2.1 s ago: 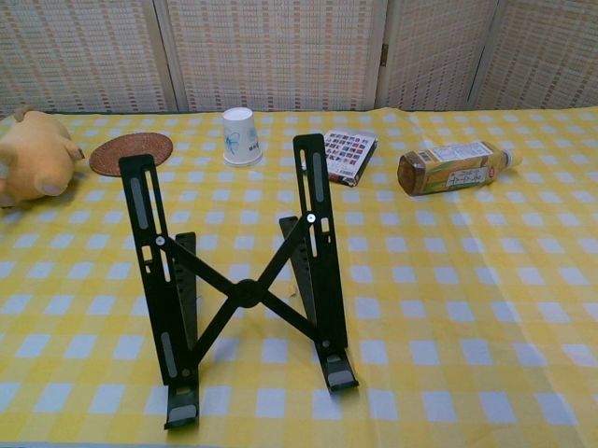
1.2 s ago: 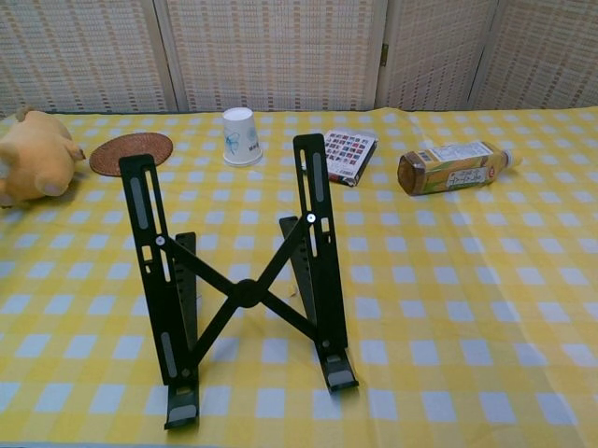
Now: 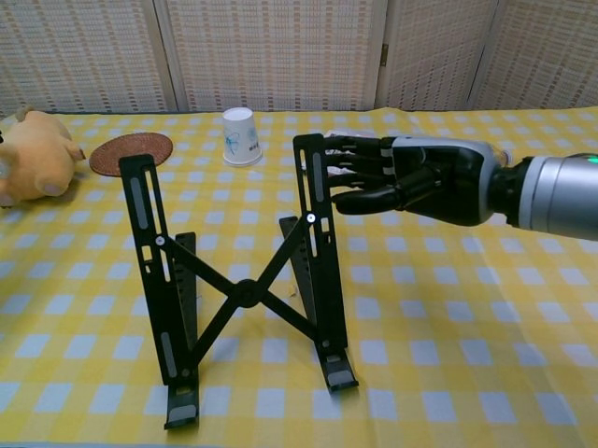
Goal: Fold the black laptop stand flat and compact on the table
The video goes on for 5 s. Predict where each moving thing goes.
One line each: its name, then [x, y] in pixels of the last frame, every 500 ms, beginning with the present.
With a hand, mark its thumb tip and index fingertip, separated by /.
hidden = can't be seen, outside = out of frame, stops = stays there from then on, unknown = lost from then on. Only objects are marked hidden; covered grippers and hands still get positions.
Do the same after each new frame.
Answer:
black laptop stand: [243, 287] [243, 287] [243, 291] [243, 296] [244, 299] [244, 301] [248, 299] [247, 305] [243, 308] [237, 317] [235, 333]
left robot hand: [0, 215]/[3, 141] [0, 222]/[15, 144] [6, 238]/[42, 159] [24, 267]/[99, 181] [90, 288]/[159, 184] [126, 305]/[187, 199] [126, 289]/[179, 195] [112, 269]/[175, 176] [95, 264]/[150, 177] [76, 257]/[128, 169] [78, 251]/[124, 165]
right robot hand: [332, 202]/[304, 147] [283, 207]/[262, 163] [286, 218]/[258, 163] [338, 230]/[272, 174] [346, 243]/[276, 182] [348, 246]/[274, 181] [360, 266]/[276, 191] [368, 290]/[278, 206] [363, 308]/[278, 230] [347, 309]/[277, 248] [343, 291]/[283, 252]

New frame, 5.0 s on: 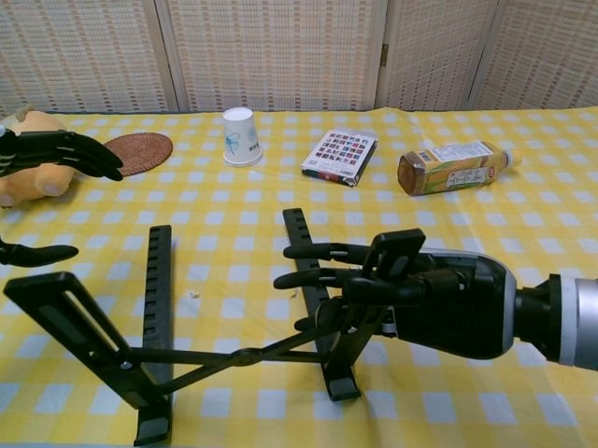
black laptop stand: [235, 334] [245, 326] [227, 325] [227, 325] [227, 325] [228, 322] [235, 307] [239, 313] stops
left robot hand: [79, 250]/[123, 165] [71, 251]/[123, 165] [70, 245]/[116, 161] [39, 309]/[118, 207] [66, 333]/[149, 205] [99, 318]/[170, 189] [113, 244]/[161, 147] [96, 225]/[142, 141] [113, 254]/[170, 175] [142, 268]/[201, 192] [159, 271]/[214, 196]
right robot hand: [343, 289]/[283, 252] [351, 279]/[298, 246] [362, 264]/[307, 207] [369, 216]/[302, 148] [408, 164]/[331, 101] [446, 133]/[362, 75] [471, 117]/[390, 52] [471, 182]/[397, 63] [460, 276]/[378, 143] [436, 309]/[350, 199] [399, 314]/[320, 221]

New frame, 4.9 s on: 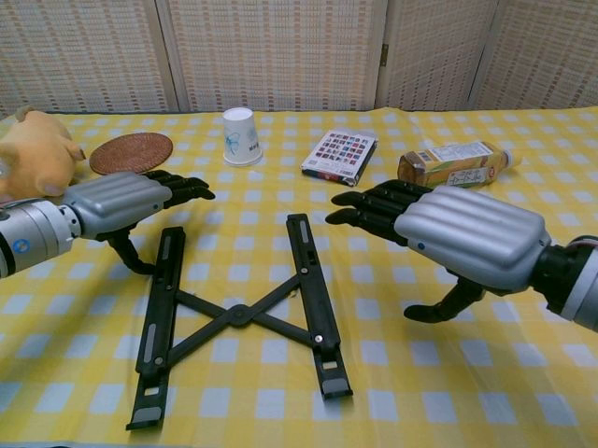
black laptop stand: [239, 315] [239, 315] [239, 315] [234, 314] [229, 313] [230, 309] [227, 313] [224, 320] stops
left robot hand: [159, 271]/[215, 196] [159, 271]/[211, 196] [159, 271]/[210, 195] [159, 269]/[211, 195] [163, 269]/[213, 198] [176, 267]/[221, 200] [188, 271]/[232, 200] [170, 263]/[214, 183] [140, 239]/[181, 156] [119, 228]/[156, 144] [106, 226]/[141, 142]
right robot hand: [405, 313]/[325, 219] [360, 322]/[287, 233] [343, 329]/[269, 242] [327, 330]/[254, 243] [312, 333]/[237, 245] [296, 327]/[222, 237] [281, 326]/[206, 233] [286, 331]/[199, 246] [296, 331]/[189, 275] [291, 336]/[175, 307] [280, 352]/[164, 329]

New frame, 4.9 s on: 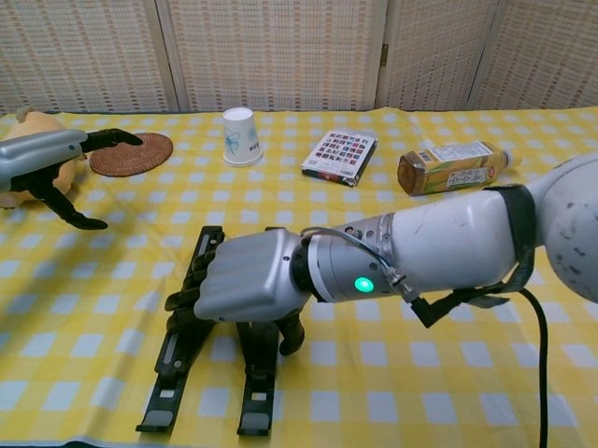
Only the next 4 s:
black laptop stand: [224, 320] [211, 322] [202, 322] [192, 319] [204, 317] [215, 303] [228, 316] stops
left robot hand: [107, 226]/[143, 142] [104, 226]/[137, 142] [97, 226]/[131, 143] [94, 227]/[128, 144] [97, 228]/[132, 144] [101, 228]/[136, 143] [98, 216]/[133, 130] [30, 175]/[57, 78] outside
right robot hand: [283, 352]/[168, 329] [271, 352]/[152, 329] [256, 348]/[136, 326] [240, 344]/[128, 325] [240, 337]/[154, 323] [248, 322]/[173, 305] [265, 301]/[154, 254] [448, 189]/[375, 86] outside

